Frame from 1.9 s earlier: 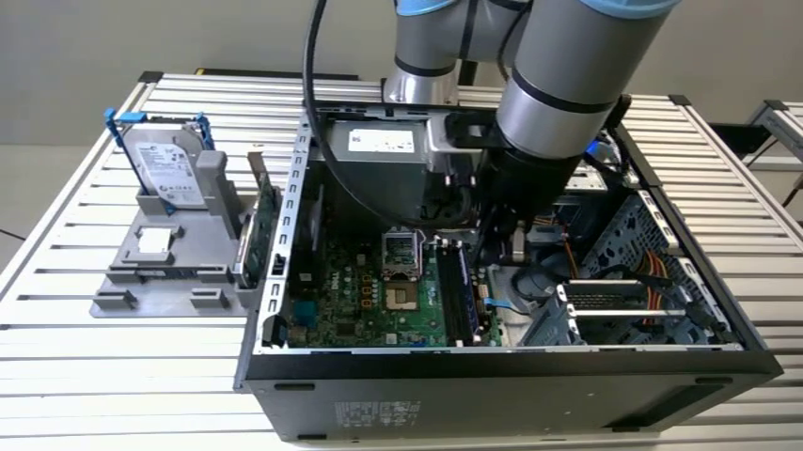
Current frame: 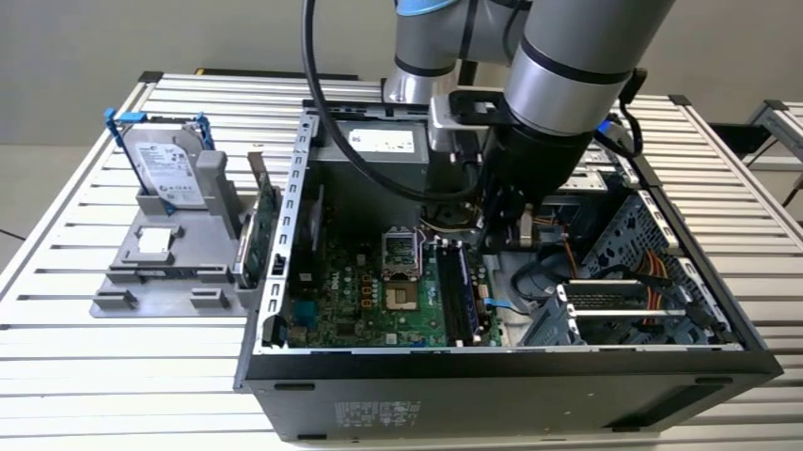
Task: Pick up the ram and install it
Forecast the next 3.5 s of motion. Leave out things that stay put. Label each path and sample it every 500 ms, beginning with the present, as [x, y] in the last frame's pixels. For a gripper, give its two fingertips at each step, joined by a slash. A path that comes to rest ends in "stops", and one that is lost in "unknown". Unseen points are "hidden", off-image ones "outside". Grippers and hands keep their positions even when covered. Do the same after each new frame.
gripper: [486, 249]/[486, 249] [487, 246]/[487, 246] [488, 243]/[488, 243] [490, 239]/[490, 239] [491, 236]/[491, 236] [492, 234]/[492, 234] stops

